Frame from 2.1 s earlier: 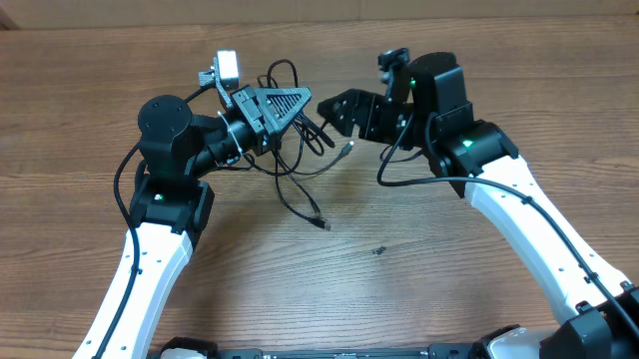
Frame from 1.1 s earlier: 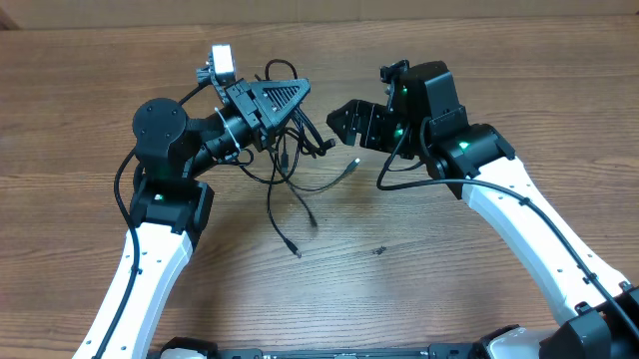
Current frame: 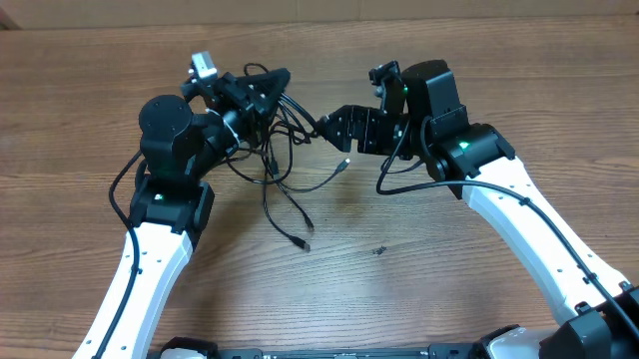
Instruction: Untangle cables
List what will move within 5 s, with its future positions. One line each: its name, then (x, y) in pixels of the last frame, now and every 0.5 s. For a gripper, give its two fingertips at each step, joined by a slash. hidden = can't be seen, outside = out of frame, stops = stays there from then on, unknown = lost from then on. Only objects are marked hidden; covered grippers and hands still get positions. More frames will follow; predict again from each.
black USB cable: (283, 156) (280, 156) (289, 157) (296, 159) (298, 158) (299, 157) (300, 157) (302, 157) (304, 157) (304, 159) (301, 164)
black cable with slim plugs: (279, 141) (275, 142) (285, 144) (294, 145) (295, 144) (295, 144) (296, 144) (299, 144) (301, 145) (300, 148) (292, 154)
black cable with silver plugs: (286, 137) (281, 135) (289, 137) (297, 137) (299, 136) (299, 136) (300, 136) (302, 137) (304, 137) (302, 138) (294, 140)
robot's left gripper: (287, 73)/(287, 73) (260, 59)/(260, 58) (264, 66)/(264, 65) (273, 68)/(273, 68) (272, 66)/(272, 66) (272, 66)/(272, 66) (275, 67)/(275, 67) (278, 68)/(278, 68) (284, 70)/(284, 70) (271, 69)/(271, 69) (249, 71)/(249, 71)
robot's right gripper: (321, 128)/(351, 131) (291, 143)/(321, 140) (285, 139)/(311, 135) (294, 131)/(317, 129) (302, 136)/(315, 135) (309, 135)/(313, 134) (311, 133)/(314, 133) (312, 130)/(320, 130) (318, 128)/(319, 128) (331, 156)/(331, 156) (337, 167)/(337, 167)

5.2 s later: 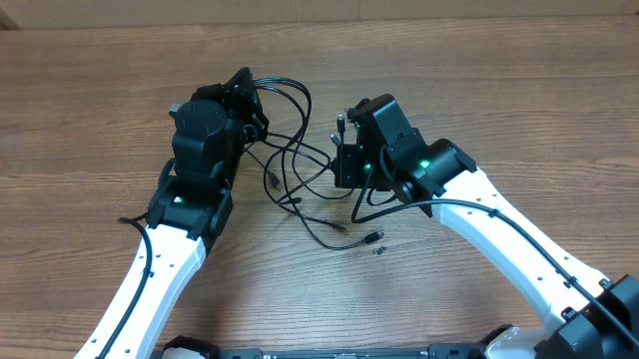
black USB cable: (301, 166) (298, 163) (302, 163) (307, 160) (310, 163) (310, 167) (309, 167) (309, 169) (324, 166) (342, 163) (376, 152)
black cable with slim plugs: (290, 157) (290, 153) (292, 151) (296, 153) (298, 157) (299, 160) (298, 160) (300, 161) (305, 170) (312, 179) (327, 174)
black cable with silver plugs: (292, 142) (293, 140) (298, 142) (304, 144) (307, 148) (307, 152) (307, 152) (308, 154) (310, 159) (312, 166) (316, 167)
robot's left gripper: (245, 71)/(245, 71) (266, 75)/(266, 74) (306, 93)/(306, 93) (324, 115)/(324, 115) (327, 119)/(327, 119) (327, 119)/(327, 119) (325, 117)/(326, 117) (331, 119)/(331, 119) (326, 126)/(334, 116) (323, 140)/(325, 138) (289, 172)/(295, 168)
robot's right gripper: (337, 168)/(338, 168) (331, 155)/(369, 158) (345, 144)/(384, 144) (346, 169)/(381, 156) (343, 174)/(365, 159) (345, 170)/(353, 164) (341, 168)/(350, 161) (340, 166)/(340, 166) (357, 157)/(357, 157) (395, 139)/(396, 139) (432, 126)/(432, 126)

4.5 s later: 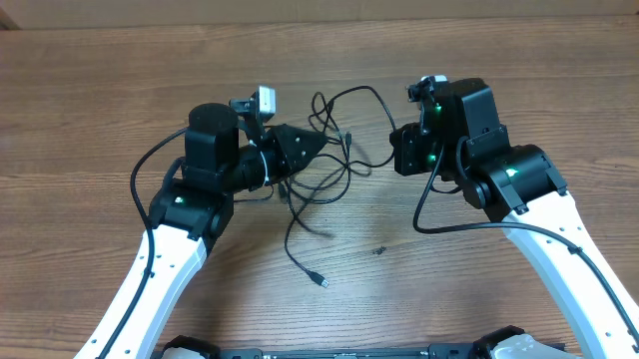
black USB cable: (342, 163) (376, 152) (460, 148) (485, 165) (510, 190) (528, 207) (524, 210) (514, 204) (512, 197) stops
black cable with slim plugs: (312, 179) (327, 174) (339, 174) stops
black cable with silver plugs: (312, 166) (316, 167) (330, 162) (336, 157) (340, 152) stops
robot's left gripper: (323, 140)/(325, 138) (289, 172)/(295, 168) (265, 187)/(292, 168) (258, 193)/(297, 166) stops
robot's right gripper: (395, 139)/(396, 139) (432, 126)/(432, 126) (499, 120)/(499, 120) (524, 130)/(524, 130) (567, 146)/(567, 146) (577, 159)/(577, 159) (581, 153)/(581, 153) (618, 167)/(618, 167) (615, 171)/(615, 171) (608, 167)/(608, 167) (606, 164)/(606, 164)

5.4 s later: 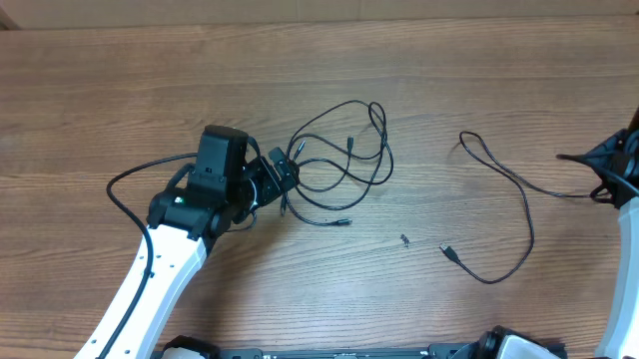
black USB cable: (512, 197) (512, 197) (512, 197) (512, 197) (512, 197) (510, 199) (509, 199) (509, 199) (509, 199) (509, 199) (544, 209)
robot's right gripper: (623, 169)/(623, 169) (620, 168)/(620, 168) (617, 169)/(617, 169) (542, 146)/(547, 149) (464, 159)/(475, 163) (469, 166)/(480, 170) (488, 165)/(501, 170) (503, 166)/(509, 169) (457, 147)/(462, 148) (433, 159)/(437, 159) (509, 162)/(513, 163)

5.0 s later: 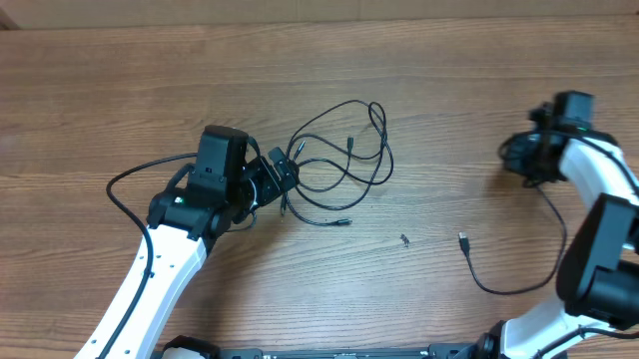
black USB cable: (544, 209) (584, 229) (583, 237) (582, 245) stops
black cable with slim plugs: (341, 172) (341, 172) (341, 172) (341, 172) (341, 172) (346, 168) (357, 158) (401, 129) (442, 110) (479, 98) (499, 115)
black cable with silver plugs: (340, 152) (340, 152) (340, 152) (340, 152) (340, 152) (339, 150) (334, 148) (338, 146) (341, 145) (347, 144) (358, 140)
robot's right gripper: (509, 162)/(513, 163) (588, 190)/(588, 191) (470, 147)/(490, 157) (404, 149)/(429, 151) (376, 157)/(410, 146) (397, 156)/(398, 155) (409, 118)/(409, 118) (467, 77)/(467, 77) (539, 32)/(539, 32) outside (560, 31)/(560, 31)

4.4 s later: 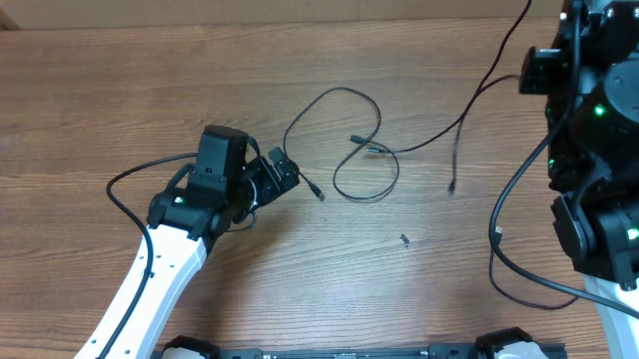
black cable with slim plugs: (475, 95) (495, 112) (519, 113) (569, 135) (504, 112) (469, 112) (549, 135) hidden (557, 119) (577, 125) (589, 137)
black cable with silver plugs: (344, 145) (355, 141) (365, 137) (389, 137) (377, 136) (367, 135) (385, 139) stops
robot's right gripper: (575, 2)/(575, 2) (576, 10)/(576, 10) outside outside outside outside outside outside outside outside outside

